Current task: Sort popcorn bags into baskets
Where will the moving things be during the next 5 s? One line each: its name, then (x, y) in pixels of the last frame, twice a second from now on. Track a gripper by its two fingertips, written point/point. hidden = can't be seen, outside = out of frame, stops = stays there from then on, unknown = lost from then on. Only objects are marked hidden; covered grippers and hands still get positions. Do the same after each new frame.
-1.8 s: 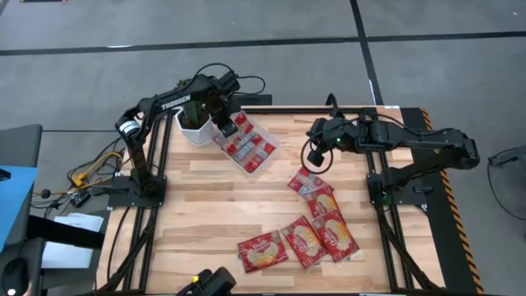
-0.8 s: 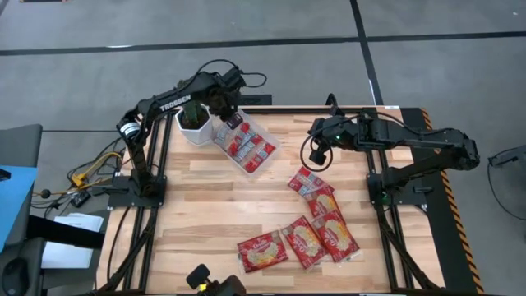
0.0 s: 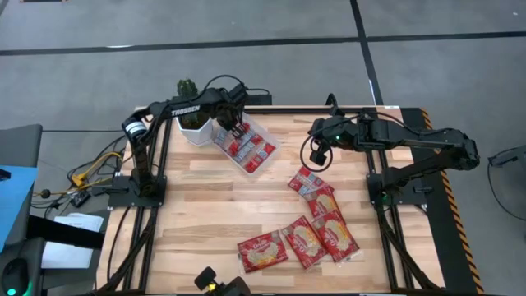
red popcorn bag, back side up: (311, 186) (311, 186) (311, 186) (311, 186) (311, 186) (311, 186) (311, 186) (304, 192) (296, 199) (288, 206) (287, 208)
red popcorn bag: (324, 208) (324, 208) (324, 208) (324, 208) (324, 208) (324, 208) (324, 208) (322, 210) (320, 213) (317, 216) (315, 217)
robot's left gripper: (231, 126)/(231, 126) (230, 125)/(230, 125) (230, 126)/(230, 126) (232, 131)/(232, 131) (232, 144)/(232, 144) (243, 151)/(243, 151) (271, 184)/(272, 184) (265, 199)/(272, 201) (267, 200)/(274, 200) (263, 199)/(269, 199) (263, 202)/(270, 204)
robot's right gripper: (308, 133)/(308, 132) (308, 134)/(308, 133) (307, 134)/(308, 133) (307, 134)/(308, 133) (308, 134)/(308, 133) (312, 139)/(312, 138) (320, 164)/(320, 163) (318, 170)/(318, 169) (321, 181)/(321, 180) (292, 194)/(293, 193) (295, 204)/(295, 204)

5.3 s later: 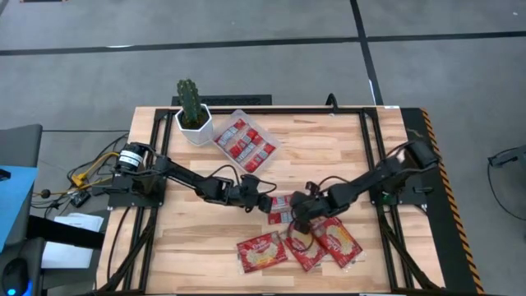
red popcorn bag, back side up: (287, 209) (272, 214) (272, 214) (271, 216) (268, 217) (268, 213) (274, 206) (274, 190) (254, 152) stops
red popcorn bag: (314, 218) (307, 214) (302, 211) (302, 211) (302, 210) (306, 208) (312, 207) (316, 206) stops
robot's left gripper: (266, 198)/(272, 201) (257, 201)/(264, 204) (259, 205)/(265, 210) (260, 209)/(265, 215) (259, 211)/(264, 216) (261, 215)/(262, 216) (273, 216)/(273, 216) (272, 185)/(272, 185) (246, 151)/(246, 151) (245, 144)/(245, 144) (249, 154)/(249, 154)
robot's right gripper: (294, 209)/(294, 209) (279, 213)/(279, 212) (284, 223)/(285, 222) (282, 225)/(282, 224) (274, 223)/(274, 223) (274, 215)/(274, 215) (294, 191)/(294, 190) (302, 182)/(302, 181) stops

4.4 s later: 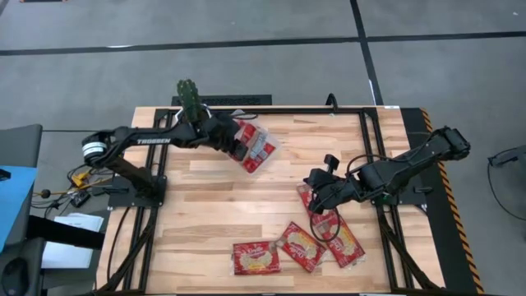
red popcorn bag: (316, 206) (316, 205) (316, 204) (314, 204) (311, 204) (288, 207) (274, 208) (269, 209) (265, 210) stops
robot's left gripper: (244, 146)/(244, 146) (248, 154)/(248, 154) (244, 144)/(248, 148) (256, 163)/(261, 168) (254, 208)/(259, 213) (244, 205)/(250, 208) stops
robot's right gripper: (304, 181)/(304, 180) (305, 180)/(305, 179) (306, 180)/(306, 179) (323, 187)/(324, 187) (325, 200)/(325, 199) (297, 203)/(297, 203) (288, 204)/(288, 203) (286, 211)/(286, 210) (279, 217)/(279, 217) stops

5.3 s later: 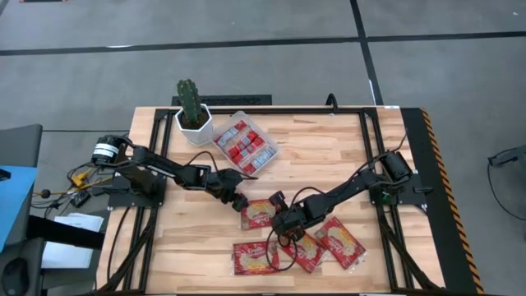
red popcorn bag: (261, 214) (260, 214) (259, 215) (259, 215) (258, 215) (256, 212) (256, 212) (256, 212) (257, 208) (265, 209) (267, 187)
robot's left gripper: (243, 200)/(249, 205) (243, 203)/(248, 208) (245, 204)/(250, 209) (246, 207)/(251, 212) (247, 207)/(252, 212) (247, 208)/(252, 212) (247, 207)/(252, 211) (247, 207)/(252, 211) (250, 208)/(250, 208) (259, 212)/(259, 212) (267, 191)/(267, 191)
robot's right gripper: (280, 218)/(279, 217) (270, 213)/(270, 213) (270, 222)/(270, 221) (273, 226)/(273, 226) (271, 218)/(271, 218) (264, 206)/(264, 205) (273, 223)/(273, 222) (266, 219)/(266, 218) (269, 212)/(269, 211) (287, 196)/(287, 195) (316, 177)/(316, 176)

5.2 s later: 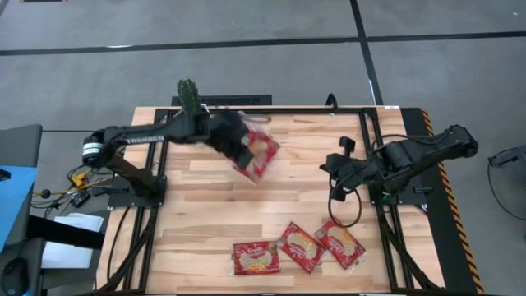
red popcorn bag: (256, 155) (240, 139) stops
red popcorn bag: (302, 247) (302, 247) (302, 247) (302, 247) (302, 247) (302, 247) (300, 247) (286, 226) (284, 203) (282, 202) (278, 204)
robot's left gripper: (252, 156)/(252, 157) (237, 136)/(237, 136) (232, 130)/(235, 134) (239, 125)/(245, 129) (259, 181)/(262, 187) (262, 228)/(264, 235) (257, 225)/(262, 231) (258, 213)/(265, 219) (258, 203)/(266, 207) (265, 205)/(273, 207) (269, 207)/(276, 209)
robot's right gripper: (320, 168)/(320, 167) (322, 162)/(322, 161) (320, 151)/(321, 149) (317, 152)/(318, 150) (321, 196)/(321, 196) (310, 234)/(310, 234) (303, 254)/(303, 254) (281, 217)/(281, 217) (291, 197)/(291, 197) (297, 201)/(298, 200) (286, 201)/(286, 200)

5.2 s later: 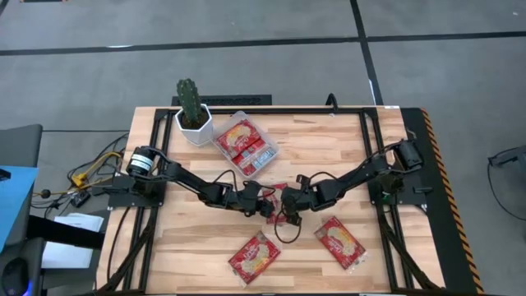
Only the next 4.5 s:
red popcorn bag: (277, 204) (283, 208) (266, 172) (255, 152) stops
red popcorn bag: (340, 243) (340, 243) (340, 243) (340, 243) (340, 243) (340, 243) (340, 243) (340, 243) (314, 234) (285, 210)
robot's left gripper: (269, 206)/(274, 207) (276, 211)/(276, 211) (262, 183)/(262, 183) (241, 142)/(241, 142) (244, 149)/(244, 149) (246, 147)/(248, 153) (257, 148)/(261, 156) (279, 201)/(281, 210) (263, 205)/(269, 211) (254, 206)/(261, 209)
robot's right gripper: (285, 200)/(285, 199) (299, 189)/(299, 189) (327, 153)/(327, 152) (328, 152)/(328, 152) (327, 155)/(327, 154) (326, 157)/(327, 155) (330, 191)/(330, 190) (343, 233)/(343, 233) (322, 234)/(322, 234) (285, 205)/(285, 205)

